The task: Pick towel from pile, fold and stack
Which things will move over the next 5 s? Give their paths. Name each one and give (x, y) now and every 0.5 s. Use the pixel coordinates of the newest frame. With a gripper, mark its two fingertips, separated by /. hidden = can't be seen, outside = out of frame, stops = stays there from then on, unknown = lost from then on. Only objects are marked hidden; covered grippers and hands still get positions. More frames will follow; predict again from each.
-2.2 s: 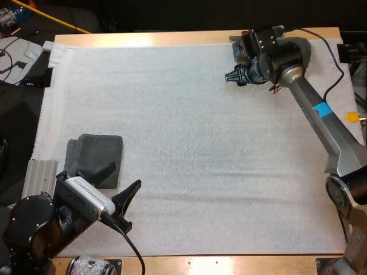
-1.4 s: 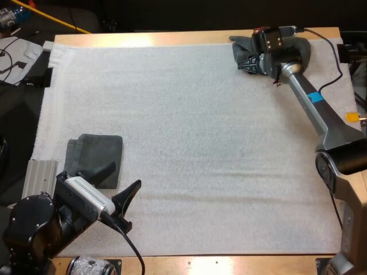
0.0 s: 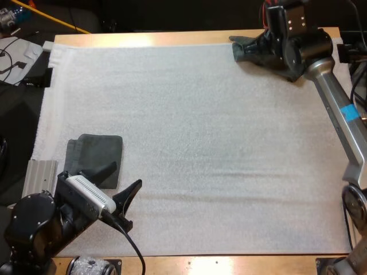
left gripper: (115, 164)/(140, 181) (113, 160)/(139, 177) (113, 160)/(139, 177) (113, 160)/(139, 177) (114, 160)/(139, 178) (115, 162)/(140, 180) (116, 165)/(141, 183) (115, 169)/(139, 187) (114, 172)/(138, 190) stops
right gripper: (244, 49)/(247, 52) (235, 88)/(240, 86) (207, 135)/(214, 129) (200, 167)/(206, 158) (189, 176)/(195, 162) (203, 150)/(209, 136) (239, 115)/(247, 106) (292, 111)/(300, 102) (318, 107)/(325, 95) (279, 75)/(286, 86) (276, 69)/(280, 80)

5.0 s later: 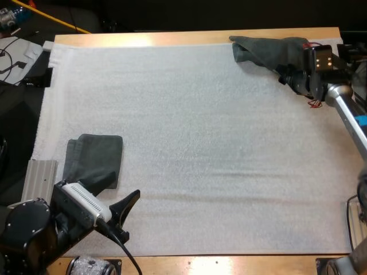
dark gray towel: (275, 56) (275, 56) (275, 55) (274, 53) (268, 66) (258, 104) (248, 142) (242, 151) (237, 152) (233, 153) (233, 153)
left gripper: (114, 174)/(139, 191) (115, 175)/(139, 192) (115, 175)/(139, 192) (115, 174)/(139, 192) (115, 174)/(140, 192) (115, 175)/(140, 192) (116, 175)/(140, 192) (116, 176)/(141, 193) (117, 177)/(141, 194) (117, 178)/(141, 195) (117, 182)/(141, 199)
right gripper: (276, 69)/(280, 80) (274, 68)/(277, 79) (277, 64)/(278, 73) (274, 57)/(275, 61) (267, 58)/(269, 61) (264, 82)/(266, 85) (261, 106)/(264, 109) (252, 113)/(257, 112) (241, 115)/(250, 110) (231, 122)/(243, 113) (228, 144)/(238, 137)

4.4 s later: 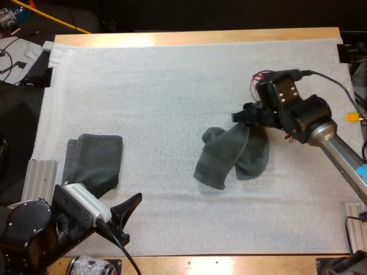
dark gray towel: (233, 154) (233, 153) (233, 152) (233, 151) (233, 151) (233, 150) (232, 146) (226, 139) (216, 144) (216, 153) (218, 156)
left gripper: (117, 178)/(141, 195) (117, 181)/(141, 198) (117, 185)/(141, 201) (118, 190)/(141, 206) (118, 194)/(140, 210) (118, 195)/(140, 210) (118, 195)/(140, 210) (118, 195)/(140, 210) (118, 195)/(140, 210) (118, 195)/(140, 210) (123, 192)/(144, 207)
right gripper: (232, 117)/(244, 108) (228, 140)/(239, 132) (224, 162)/(235, 155) (219, 179)/(229, 175) (214, 179)/(222, 180) (216, 175)/(219, 176) (217, 154)/(219, 153) (214, 141)/(216, 140) (214, 164)/(216, 163) (225, 186)/(227, 184) (233, 196)/(236, 194)

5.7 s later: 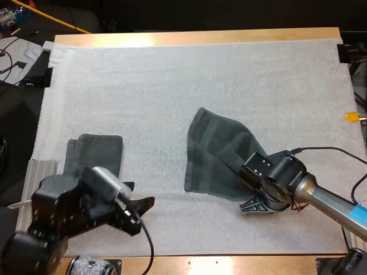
dark gray towel: (222, 158) (222, 158) (222, 158) (222, 158) (222, 158) (222, 158) (222, 158) (219, 164) (218, 183) (214, 197) (212, 187)
left gripper: (134, 185)/(154, 200) (162, 184)/(176, 191) (190, 186)/(197, 183) (192, 187)/(198, 183) (194, 188)/(200, 183) (195, 188)/(199, 183) (196, 187)/(198, 184) (183, 178)/(185, 176) (173, 186)/(174, 184) (174, 200)/(176, 198) (175, 175)/(177, 173)
right gripper: (241, 209)/(243, 207) (239, 206)/(241, 205) (239, 205)/(241, 203) (238, 204)/(241, 203) (238, 204)/(240, 202) (237, 202)/(239, 200) (236, 200)/(238, 198) (241, 186)/(243, 184) (251, 190)/(253, 188) (240, 195)/(242, 193) (238, 166)/(241, 165)

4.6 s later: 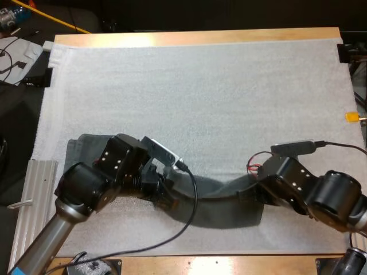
dark gray towel: (213, 200) (212, 183) (210, 170) (211, 168) (211, 166) (211, 164) stops
left gripper: (174, 202)/(176, 201) (175, 168)/(177, 166) (176, 140)/(177, 139) (174, 137)/(173, 140) (173, 134)/(169, 142) (170, 135)/(164, 146) (163, 151)/(158, 164) (155, 167)/(151, 181) stops
right gripper: (238, 196)/(240, 194) (239, 158)/(241, 158) (240, 129)/(241, 130) (242, 133)/(244, 131) (244, 137)/(246, 132) (242, 142)/(245, 135) (227, 148)/(230, 145) (212, 155)/(214, 154) (200, 147)/(203, 147) (192, 138)/(194, 140) (193, 112)/(195, 113)

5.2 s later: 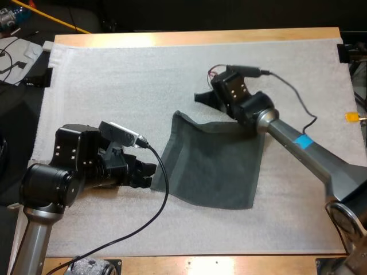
left gripper: (155, 168)/(151, 182) (155, 170)/(151, 184) (153, 177)/(148, 192) (151, 184)/(146, 200) (150, 192)/(145, 207) (150, 200)/(145, 214) (150, 204)/(145, 217) (151, 200)/(146, 214) (155, 199)/(156, 203) (161, 196)/(166, 192) (167, 194)/(171, 190)
right gripper: (194, 97)/(197, 99) (215, 97)/(217, 98) (229, 135)/(231, 136) (243, 172)/(245, 173) (249, 195)/(252, 198) (243, 196)/(248, 204) (238, 193)/(243, 204) (237, 191)/(240, 199) (241, 195)/(243, 198) (244, 197)/(246, 200) (244, 197)/(247, 200)

